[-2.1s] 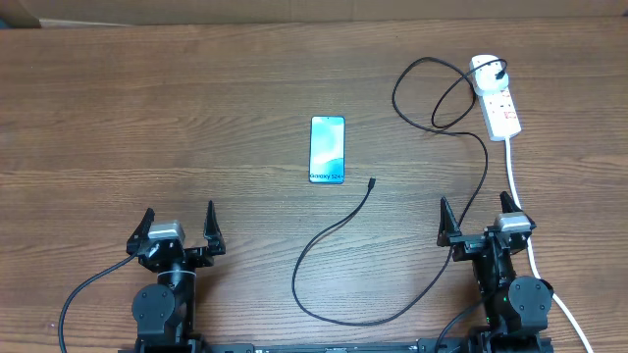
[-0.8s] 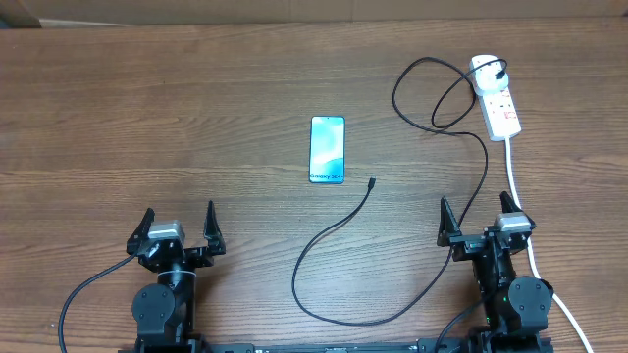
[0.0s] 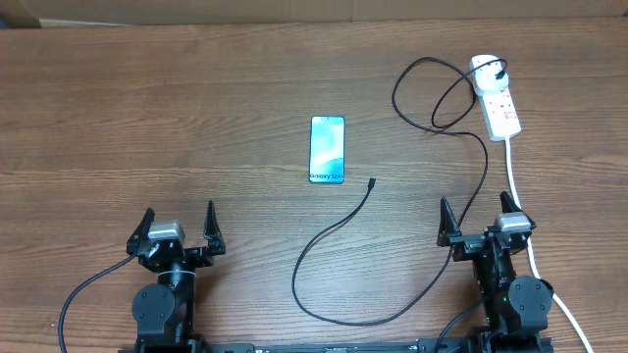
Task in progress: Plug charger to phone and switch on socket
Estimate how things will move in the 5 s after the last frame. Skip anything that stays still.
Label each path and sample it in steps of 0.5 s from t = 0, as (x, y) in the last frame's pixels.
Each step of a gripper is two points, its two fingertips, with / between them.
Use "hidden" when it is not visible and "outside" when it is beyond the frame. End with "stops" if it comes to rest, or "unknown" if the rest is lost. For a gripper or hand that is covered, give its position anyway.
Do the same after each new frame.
robot's left gripper: (155, 211)/(208, 206) (155, 211)/(208, 205) (202, 210)/(237, 209) (174, 189)/(204, 211) (145, 191)/(198, 191) (227, 116)/(265, 122) (259, 151)/(318, 153) (257, 135)/(316, 138) (279, 128)/(333, 130) (295, 112)/(348, 109) (296, 112)/(344, 94)

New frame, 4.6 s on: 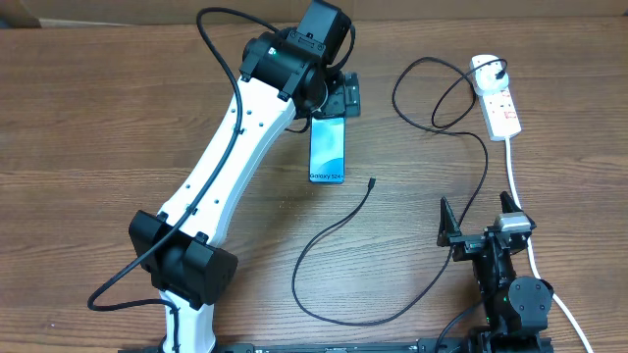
robot's left gripper: (296, 111)/(349, 105) (298, 114)/(345, 97) (302, 131)/(346, 119) (305, 145)/(348, 141) (305, 152)/(348, 150) stops

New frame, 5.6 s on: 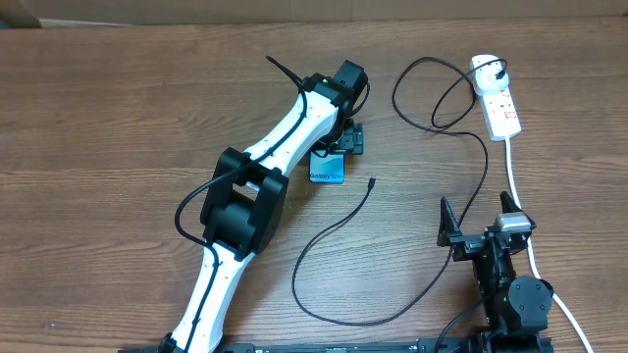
blue-screen smartphone: (327, 149) (327, 149) (327, 149) (327, 149) (327, 149) (327, 149) (327, 148) (331, 148) (336, 147) (338, 139) (337, 124)
robot's left gripper: (309, 152)/(350, 152) (308, 152)/(346, 152) (309, 152)/(345, 152) (311, 152)/(343, 152) (310, 152)/(344, 152) (312, 152)/(342, 152) (313, 152)/(342, 151) (313, 151)/(340, 144) (327, 156)/(348, 142) (325, 147)/(341, 127) (338, 135)/(346, 110)

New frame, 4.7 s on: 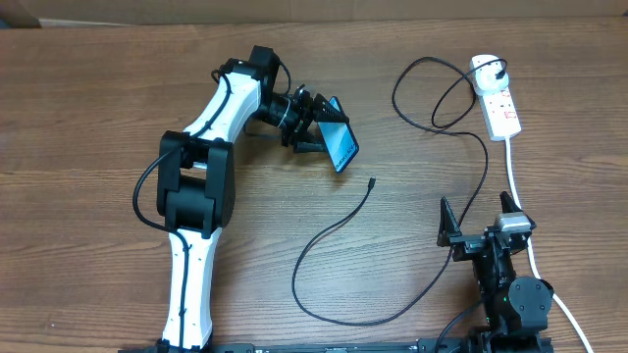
blue-screen smartphone: (338, 134) (337, 117) (324, 124) (318, 128) stops
robot's left gripper: (332, 144)/(346, 123) (334, 127)/(338, 100) (322, 133)/(325, 102) (315, 136)/(317, 105) stops
robot's right gripper: (445, 200)/(499, 194) (445, 200)/(499, 194) (445, 200)/(499, 194) (445, 200)/(499, 194) (445, 200)/(499, 194) (443, 200)/(497, 191) (392, 272)/(425, 217) (410, 214)/(437, 172) (396, 195)/(398, 179) (346, 155)/(390, 162) (308, 126)/(349, 128)

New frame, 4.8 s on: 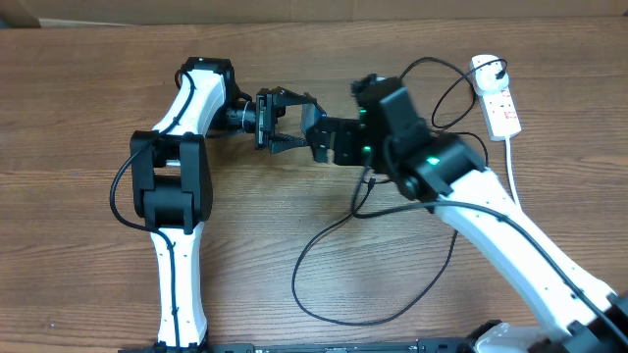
blue-screen smartphone: (314, 126) (314, 126) (314, 126) (314, 126) (314, 126) (314, 126) (314, 126) (313, 125) (317, 120) (328, 111) (350, 108)
robot's left gripper: (313, 135)/(314, 104) (313, 135)/(314, 104) (313, 135)/(314, 104) (313, 135)/(314, 104) (313, 135)/(314, 104) (313, 135)/(314, 103) (313, 135)/(314, 103) (313, 135)/(314, 103) (313, 138)/(314, 92) (303, 128)/(300, 91) (260, 143)/(291, 139)
robot's right gripper: (309, 134)/(356, 136) (308, 127)/(344, 130) (312, 123)/(338, 126) (312, 125)/(335, 126) (310, 129)/(330, 127) (309, 131)/(328, 129) (309, 134)/(321, 132) (312, 133)/(319, 132) (319, 131)/(319, 131) (331, 124)/(331, 124) (361, 113)/(361, 113)

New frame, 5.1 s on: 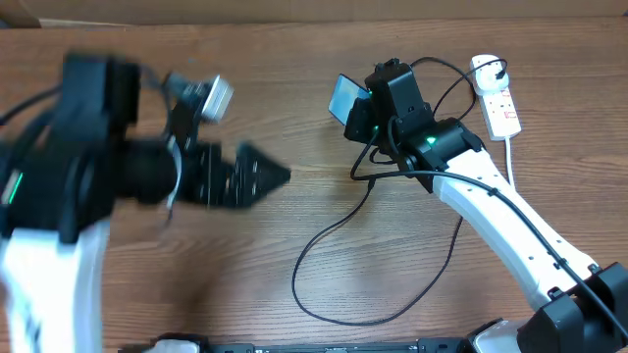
blue-screen smartphone: (354, 108) (345, 112) (344, 112) (343, 112) (342, 111) (340, 110) (338, 111) (331, 112) (309, 119) (287, 125) (281, 127)
robot's left gripper: (243, 164)/(285, 166) (168, 285)/(225, 270) (174, 279)/(228, 263) (181, 254)/(233, 242) (154, 306)/(210, 315) (153, 277)/(208, 290) (133, 198)/(195, 209) (176, 182)/(230, 186) (180, 167)/(228, 167) (190, 165)/(227, 146) (226, 173)/(225, 131)
robot's right gripper: (358, 115)/(358, 115) (347, 120)/(347, 120) (346, 120)/(346, 120) (344, 120)/(344, 120) (344, 119)/(344, 119) (342, 118)/(342, 118) (341, 119)/(341, 119) (337, 120)/(337, 120) (313, 127)/(313, 127) (302, 131)/(302, 131) (297, 134)/(297, 135)

